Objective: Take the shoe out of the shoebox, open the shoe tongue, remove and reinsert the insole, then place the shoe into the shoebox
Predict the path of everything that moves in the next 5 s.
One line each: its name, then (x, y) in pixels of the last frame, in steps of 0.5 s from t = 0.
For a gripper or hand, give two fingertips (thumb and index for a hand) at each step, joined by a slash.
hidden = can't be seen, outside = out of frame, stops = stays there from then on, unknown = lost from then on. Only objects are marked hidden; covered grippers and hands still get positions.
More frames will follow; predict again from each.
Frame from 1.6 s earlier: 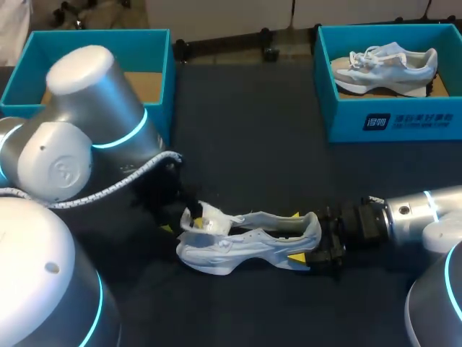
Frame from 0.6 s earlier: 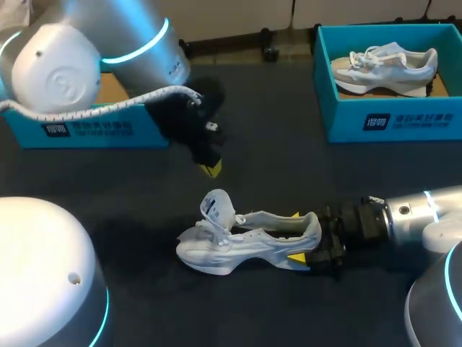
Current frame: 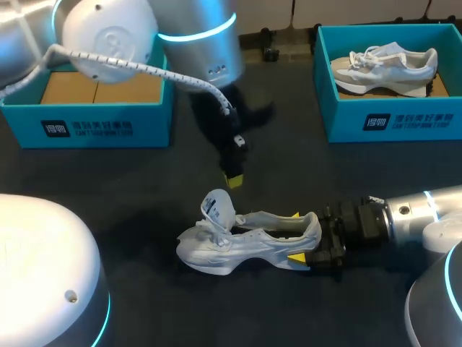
human hand: outside outside outside (13, 24)/(23, 27) (10, 25)/(18, 28) (9, 28)/(17, 33) (9, 30)/(21, 36) (11, 31)/(23, 37) (11, 32)/(23, 36) (10, 30)/(20, 34) (10, 28)/(20, 33)
robot's left gripper: (235, 184)/(235, 184) (237, 181)/(238, 182) (250, 199)/(251, 200) (264, 207)/(264, 207) (268, 207)/(268, 208) (276, 225)/(276, 226) (268, 238)/(268, 239) (256, 253)/(256, 254) (257, 245)/(257, 257) (255, 243)/(256, 255) (254, 245)/(254, 246)

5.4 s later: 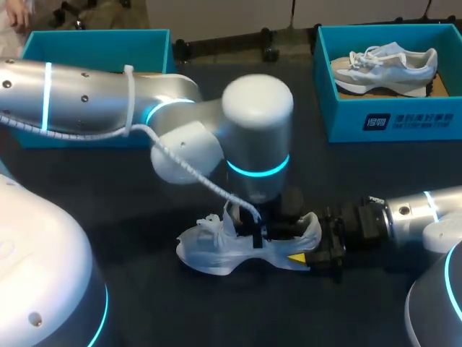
blue and black insole: (253, 244) (253, 243) (253, 239) (254, 235) stops
human hand: (12, 25)/(20, 30) (5, 22)/(11, 30) outside outside outside outside outside outside outside outside outside
robot's left gripper: (256, 242)/(256, 243) (253, 238)/(253, 239) (251, 232)/(251, 233) (249, 229)/(249, 230) (249, 224)/(249, 225) (251, 220)/(251, 229) (257, 214)/(256, 229) (263, 213)/(262, 229) (270, 213)/(267, 229) (274, 219)/(272, 237) (275, 219)/(273, 237)

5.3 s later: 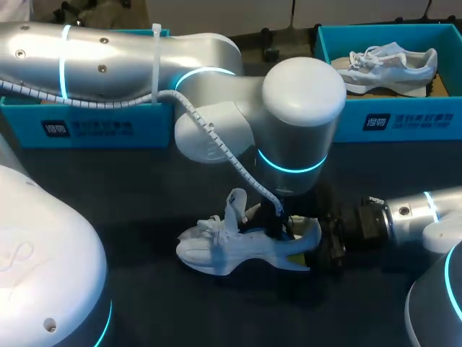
robot's left gripper: (275, 216)/(273, 232) (272, 221)/(269, 237) (272, 228)/(271, 233) (273, 223)/(272, 230) (279, 221)/(275, 239) (286, 225)/(281, 242) (285, 225)/(280, 241) (283, 227)/(282, 230) (281, 217)/(281, 218) (279, 215)/(275, 230) (287, 215)/(284, 231)

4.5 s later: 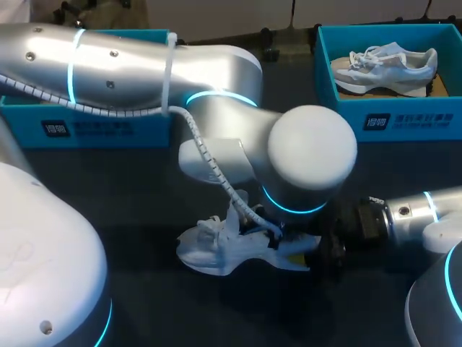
blue and black insole: (254, 233) hidden hidden hidden hidden hidden hidden hidden hidden hidden (279, 228)
robot's left gripper: (279, 215)/(275, 230) (287, 215)/(284, 231) (284, 211)/(282, 229) (283, 209)/(283, 228) (277, 212)/(280, 228) (268, 216)/(272, 228) (272, 217)/(273, 221) (286, 212)/(287, 214) (297, 211)/(301, 222) (287, 210)/(293, 238) (278, 211)/(283, 234)

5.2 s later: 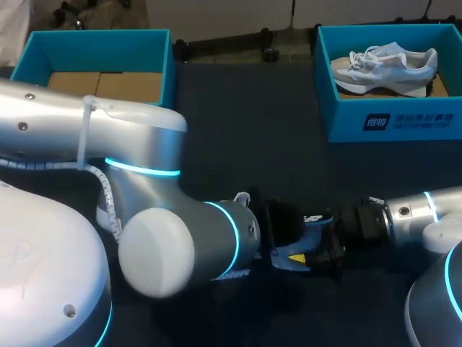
blue and black insole: (279, 228) (279, 229) (282, 225) (287, 219) (295, 209) (313, 186) (328, 159) (318, 143) (316, 112) (296, 91) (281, 76)
robot's left gripper: (280, 209)/(285, 230) (280, 212)/(283, 229) (285, 215)/(287, 229) (291, 220)/(292, 222) (311, 198)/(312, 200) (336, 166)/(337, 167) (357, 134)/(358, 136) (341, 117)/(342, 118) (334, 80)/(334, 81) (309, 50)/(309, 52) (290, 37)/(290, 39)

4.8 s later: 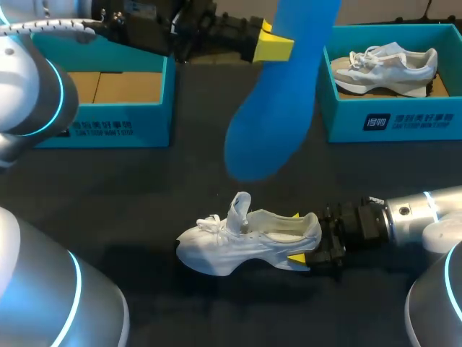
blue and black insole: (282, 82) (280, 67) (247, 78) (239, 86) stops
robot's left gripper: (292, 48)/(292, 49) (284, 18)/(284, 19) (253, 28)/(252, 29) (244, 36)/(244, 37) stops
robot's right gripper: (288, 257)/(285, 229) (288, 257)/(285, 229) (288, 257)/(285, 229) (288, 257)/(285, 229) (301, 259)/(297, 223) (302, 250)/(298, 214) (298, 244)/(295, 208) (296, 241)/(293, 206) (299, 242)/(298, 206) (299, 240)/(298, 204) (290, 227)/(288, 191)

